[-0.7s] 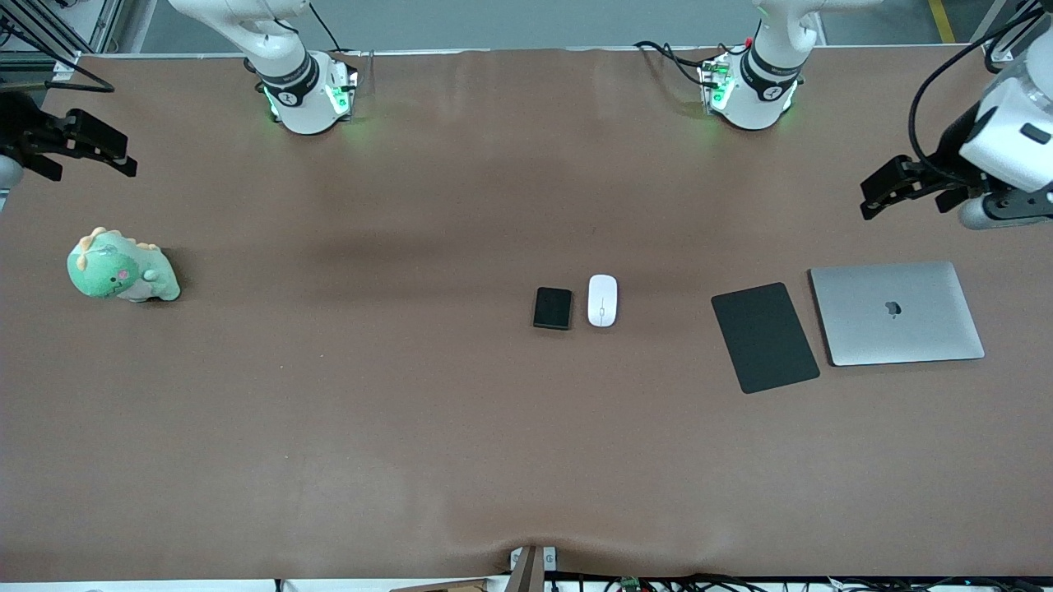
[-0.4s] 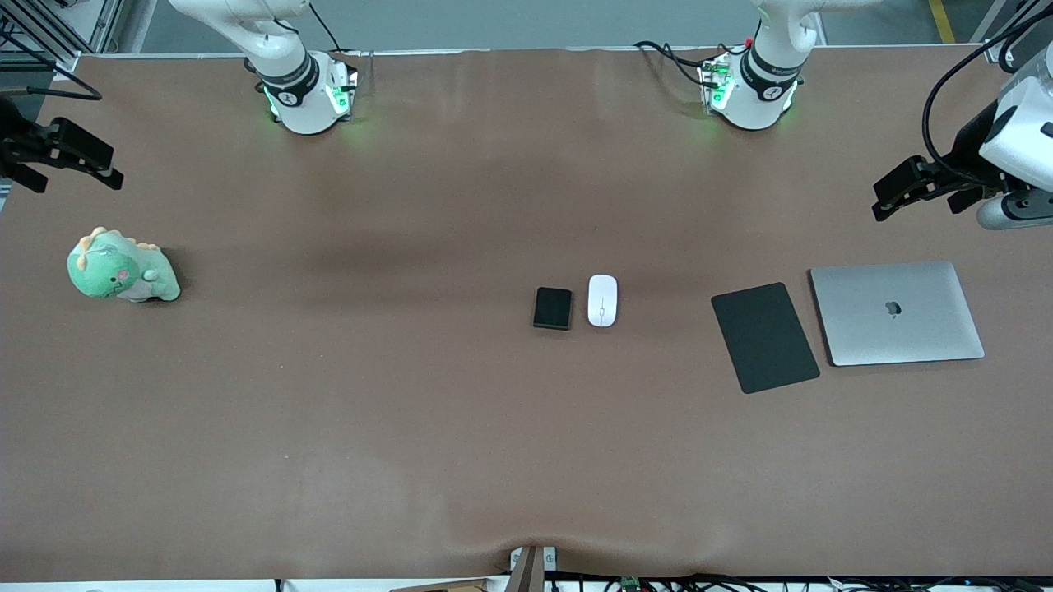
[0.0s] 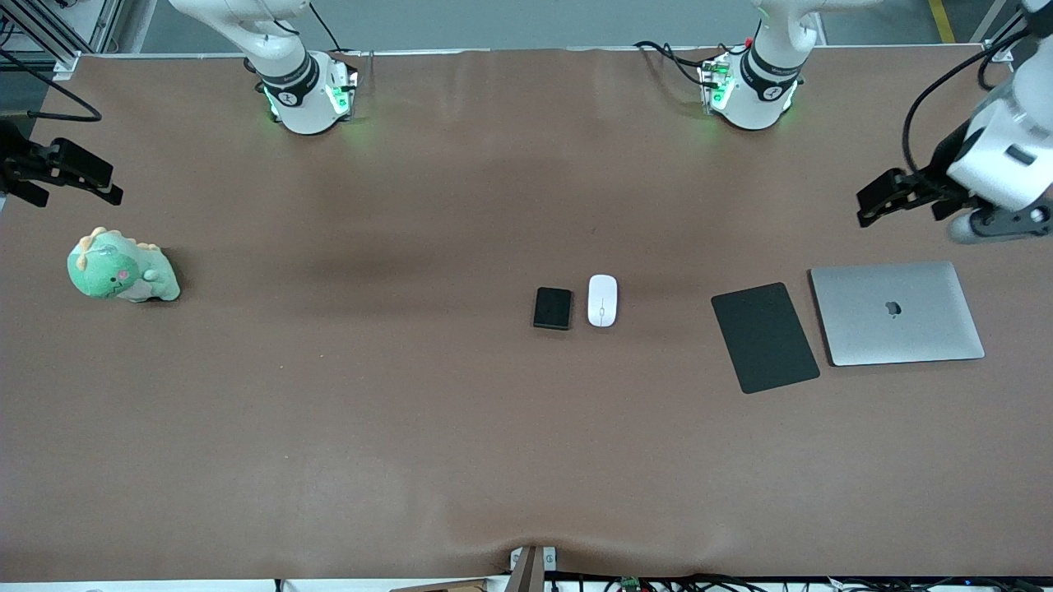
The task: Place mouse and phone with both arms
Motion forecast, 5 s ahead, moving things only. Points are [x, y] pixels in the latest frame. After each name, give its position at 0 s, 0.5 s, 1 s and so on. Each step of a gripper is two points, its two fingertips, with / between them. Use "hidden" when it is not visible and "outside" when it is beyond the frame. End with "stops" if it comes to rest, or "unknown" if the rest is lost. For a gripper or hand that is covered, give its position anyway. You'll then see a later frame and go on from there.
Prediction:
white computer mouse: [602, 301] [602, 301] [602, 301] hidden hidden hidden hidden [783, 334] [780, 335] [775, 337] [770, 340]
robot's left gripper: [862, 221]/[930, 215] [752, 280]/[810, 278] [628, 313]/[675, 306] [583, 311]/[624, 305] [583, 311]/[620, 306] [598, 308]/[625, 304] [698, 345]/[729, 338] [769, 349]/[797, 343] [771, 350]/[798, 346] [758, 351]/[784, 348] [767, 365]/[813, 359]
robot's right gripper: [50, 200]/[118, 198] [54, 202]/[121, 200] [60, 206]/[127, 203] [66, 209]/[132, 206] [71, 212]/[137, 209] [146, 228]/[210, 217] [278, 274]/[331, 254] [400, 272]/[451, 258] [476, 286]/[523, 284] [514, 308]/[558, 307] [524, 313]/[567, 317]

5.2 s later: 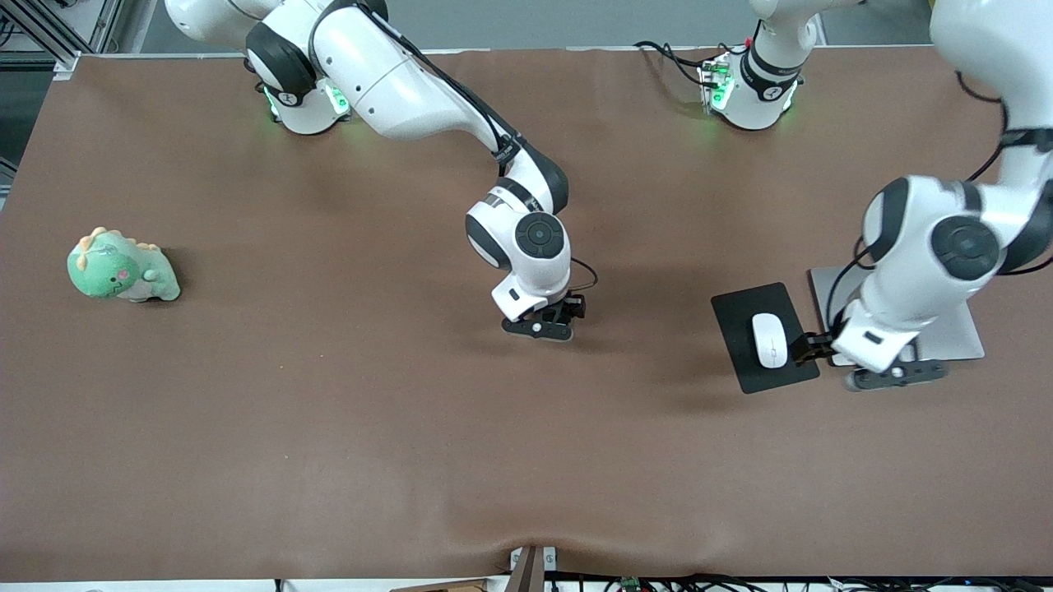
black folded phone: [553, 307] [553, 307] [546, 310] [519, 319] [436, 323] [278, 318] [202, 311] stops
robot's left gripper: [798, 363]/[849, 355] [877, 327]/[945, 316] [910, 272]/[988, 265] [913, 216]/[986, 213] [909, 204]/[982, 202] [909, 195]/[982, 192] [911, 195]/[984, 190] [913, 197]/[987, 192] stops
robot's right gripper: [525, 313]/[567, 319] [528, 317]/[570, 324] [534, 320]/[569, 326] [525, 323]/[560, 330] [399, 337]/[439, 344] [254, 337]/[294, 335] [180, 327]/[217, 324] [185, 327]/[219, 326] [183, 320]/[218, 322] [166, 331]/[211, 328] [159, 299]/[211, 290]

